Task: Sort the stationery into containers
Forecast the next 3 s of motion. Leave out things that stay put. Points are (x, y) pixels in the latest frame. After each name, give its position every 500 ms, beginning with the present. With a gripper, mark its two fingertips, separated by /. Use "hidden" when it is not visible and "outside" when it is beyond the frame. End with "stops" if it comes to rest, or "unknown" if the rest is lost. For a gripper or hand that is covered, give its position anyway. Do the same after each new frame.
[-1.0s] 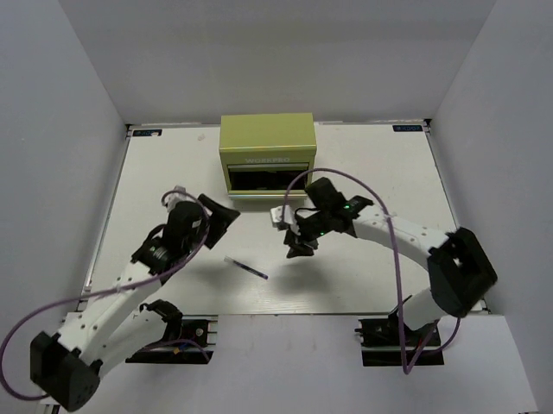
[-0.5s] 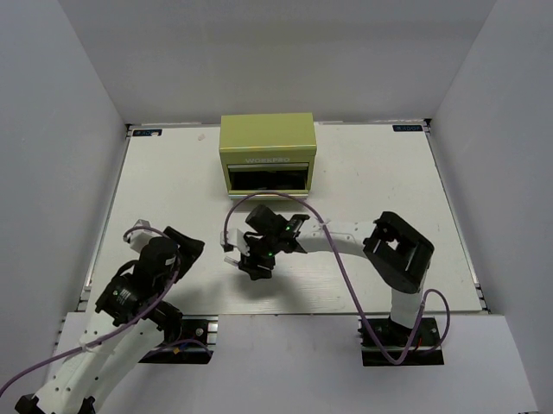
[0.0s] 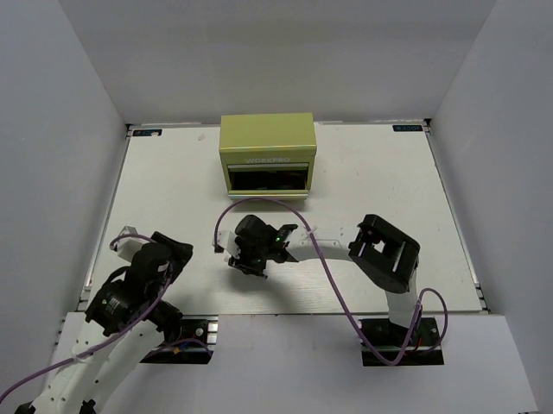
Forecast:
blue and white pen: (246, 268) (269, 246) (275, 191) hidden hidden hidden hidden
robot's left gripper: (175, 263)/(190, 245) (175, 261)/(189, 242) (185, 255)/(199, 237) (190, 255)/(205, 237) stops
robot's right gripper: (244, 272)/(246, 263) (267, 250)/(267, 250) (277, 175)/(277, 175) (272, 178)/(273, 170) (267, 195)/(267, 195) (266, 198)/(266, 198) (270, 179)/(270, 179)

